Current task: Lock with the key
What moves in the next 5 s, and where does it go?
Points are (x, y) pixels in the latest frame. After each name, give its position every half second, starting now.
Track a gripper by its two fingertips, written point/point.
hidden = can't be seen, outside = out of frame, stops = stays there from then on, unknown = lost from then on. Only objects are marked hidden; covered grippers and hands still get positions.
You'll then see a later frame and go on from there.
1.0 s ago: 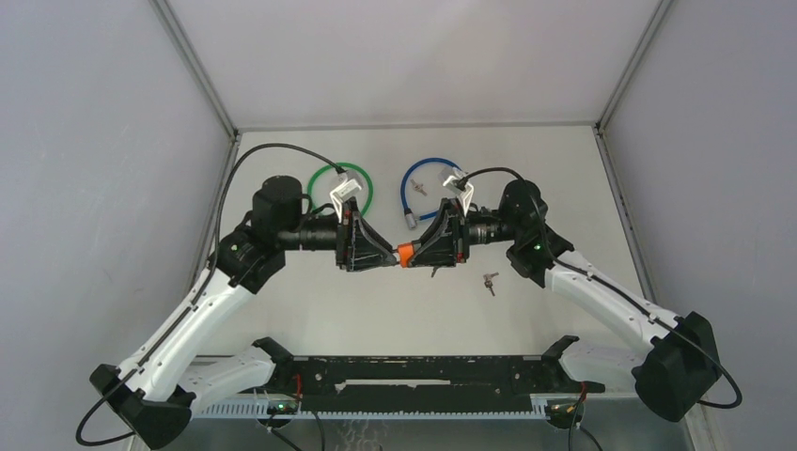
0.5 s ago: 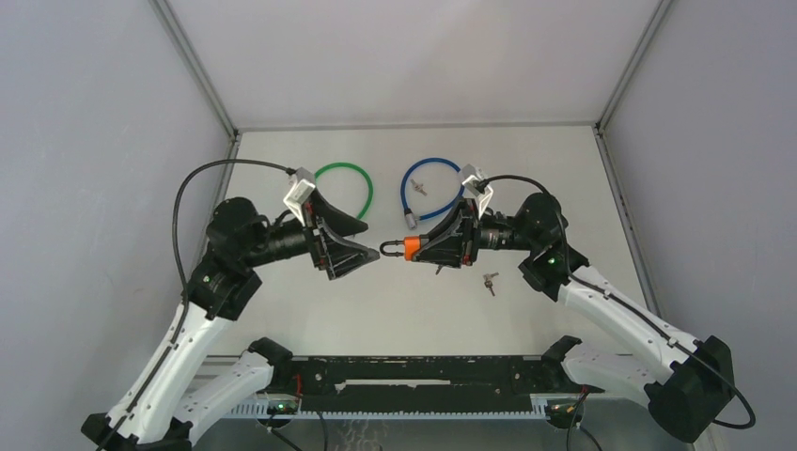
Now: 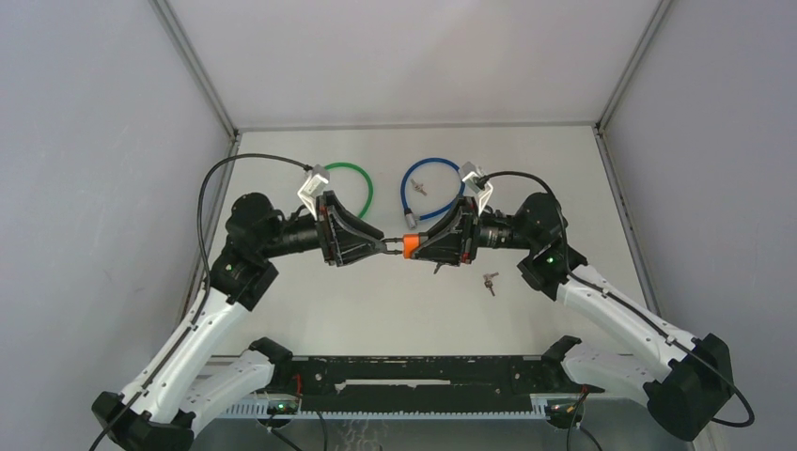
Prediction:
orange padlock: (406, 247) (406, 243) (405, 243) (403, 241) (401, 237) (400, 234) (402, 238) (405, 238) (402, 239) (397, 233) (393, 232)
black-headed keys: (438, 257) (438, 255) (438, 254) (435, 253) (431, 252) (422, 261) (414, 270) (419, 266) (415, 267) (411, 260) (424, 264)
robot's left gripper: (384, 235)/(387, 244) (385, 236)/(387, 245) (388, 237)/(389, 245) (390, 240)/(390, 240) (394, 234)/(394, 234) (408, 224)/(408, 224) (403, 224)/(405, 229) (405, 228)/(405, 228) (400, 227)/(400, 227) (394, 220)/(394, 220) (385, 219)/(385, 219)
robot's right gripper: (411, 251)/(411, 246) (411, 248)/(411, 243) (410, 246)/(410, 241) (408, 246)/(407, 241) (400, 243)/(401, 239) (390, 258)/(391, 254) (395, 253)/(395, 250) (399, 249)/(400, 245) (408, 233)/(410, 227) (408, 250)/(409, 245) (421, 254)/(421, 254)

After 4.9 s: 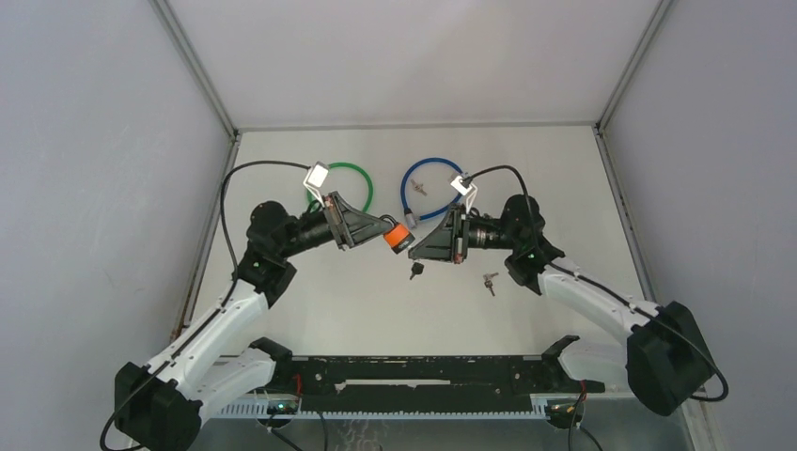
orange padlock: (396, 235) (388, 231) (409, 264) (413, 277) stops
black-headed keys: (416, 263) (480, 261) (520, 252) (534, 255) hidden hidden hidden hidden hidden hidden (532, 259)
silver keys: (489, 282) (489, 282) (489, 282) (489, 282) (489, 282) (489, 282) (485, 277) (434, 242) (354, 192) (337, 201) (325, 208)
robot's left gripper: (389, 222)/(389, 222) (379, 214)/(379, 214) (412, 257)/(412, 257) (409, 272)/(417, 269) (371, 254)/(395, 250) (353, 247)/(379, 242) (351, 247)/(377, 242) (316, 243)/(342, 233) (295, 269)/(319, 253) (285, 267)/(310, 251) (275, 249)/(304, 237)
robot's right gripper: (412, 250)/(412, 250) (484, 248)/(484, 248) (527, 240)/(527, 240) (529, 241)/(547, 261) (480, 266)/(504, 272) (486, 284)/(496, 285) (490, 273)/(490, 273) (440, 232)/(440, 232) (350, 184)/(350, 184) (334, 186)/(355, 182) (491, 179)/(521, 185)

